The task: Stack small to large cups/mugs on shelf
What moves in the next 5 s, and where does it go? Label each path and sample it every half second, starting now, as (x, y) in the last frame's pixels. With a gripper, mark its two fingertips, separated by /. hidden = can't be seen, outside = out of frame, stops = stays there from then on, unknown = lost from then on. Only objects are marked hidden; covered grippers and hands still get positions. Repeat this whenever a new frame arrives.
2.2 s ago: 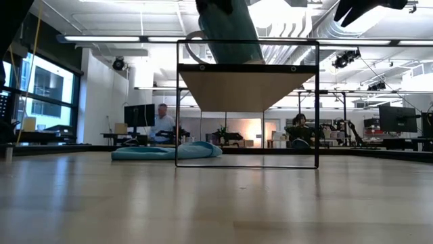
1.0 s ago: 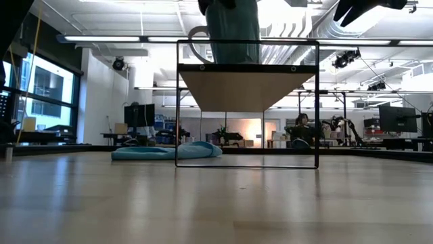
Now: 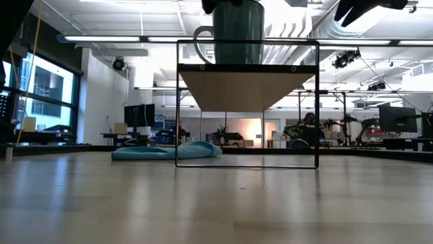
robot's left gripper: (238, 12)/(238, 7) (241, 8)/(241, 3) (244, 5)/outside (244, 7)/outside (245, 24)/(247, 11) (247, 26)/(251, 15) (252, 22)/(256, 10) (254, 21)/(258, 8) (259, 17)/(263, 4) (255, 21)/(259, 8) (248, 24)/(252, 13)

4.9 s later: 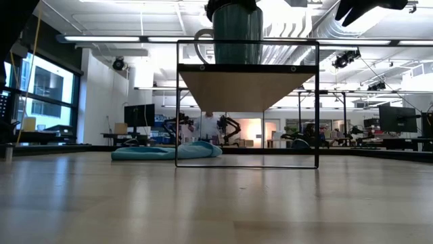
green mug with white handle: (235, 38) (235, 38) (235, 38) (236, 39) (237, 41) (237, 42) (239, 43) (241, 44) (241, 45) (243, 45) (245, 45)
robot's left gripper: (248, 25)/(252, 14) (252, 22)/(257, 10) (255, 21)/(261, 10) (258, 27)/(265, 16) (258, 35)/(265, 26) (256, 36)/(265, 27) (259, 33)/(265, 26) (258, 35)/(269, 24) (262, 33)/(268, 27) (262, 33)/(269, 26) (265, 29)/(273, 19)

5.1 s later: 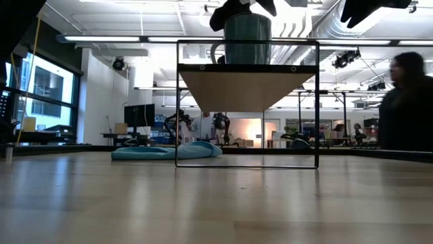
robot's left gripper: (263, 31)/(273, 19) (255, 29)/(268, 8) (244, 4)/outside (233, 23)/(233, 16) (231, 34)/(231, 27) (227, 36)/(228, 26) (225, 35)/(226, 26) (225, 33)/(224, 24) (229, 30)/(228, 19) (215, 28)/(212, 19) (215, 32)/(209, 25)
robot's right gripper: (343, 23)/(349, 28) (343, 22)/(349, 27) (340, 20)/(346, 26) (337, 17)/(343, 23) stops

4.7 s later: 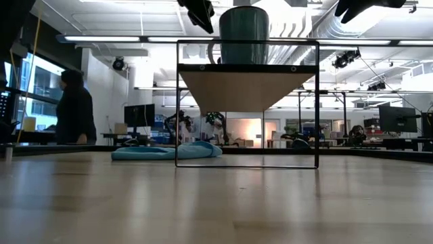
robot's left gripper: (210, 32)/(206, 25) (217, 35)/(212, 28) (221, 40)/(215, 33) (220, 45)/(215, 39) (215, 44)/(212, 39) (214, 45)/(213, 40) (213, 46)/(213, 41) (208, 46)/(209, 41) (207, 46)/(208, 41) (205, 46)/(207, 41) (208, 45)/(210, 36)

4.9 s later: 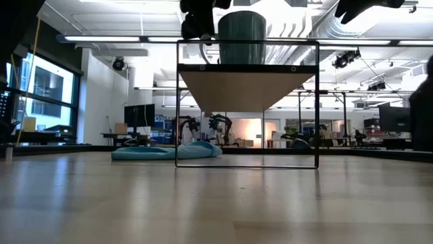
robot's left gripper: (208, 45)/(210, 38) (200, 46)/(202, 32) outside outside outside outside outside outside outside outside outside
robot's right gripper: (338, 18)/(343, 24) (338, 18)/(343, 23) (328, 14)/(331, 19) (318, 0)/(320, 5) outside outside outside outside outside outside outside

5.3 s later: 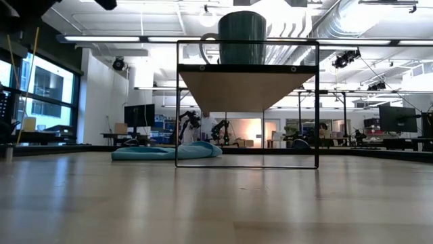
robot's left gripper: outside outside outside (131, 8)/outside outside outside outside outside outside outside outside

